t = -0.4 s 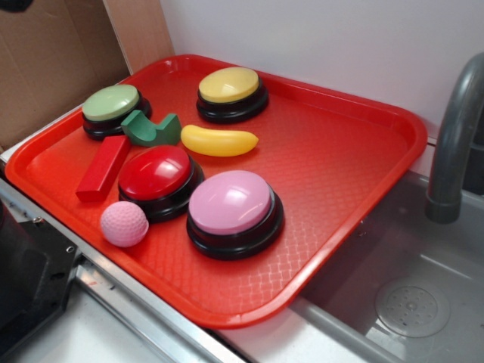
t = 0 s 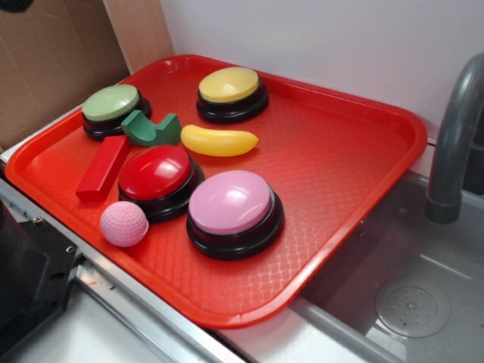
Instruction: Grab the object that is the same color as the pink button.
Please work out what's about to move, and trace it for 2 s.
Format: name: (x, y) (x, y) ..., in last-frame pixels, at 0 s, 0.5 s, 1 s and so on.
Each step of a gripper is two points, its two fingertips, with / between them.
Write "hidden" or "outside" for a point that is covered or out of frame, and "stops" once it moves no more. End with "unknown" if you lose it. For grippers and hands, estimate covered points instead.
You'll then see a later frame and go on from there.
robot's right gripper: outside/(25, 9) (31, 80)/(77, 94) (65, 169)/(111, 184) (102, 211)/(148, 229) (122, 221)/(152, 233)

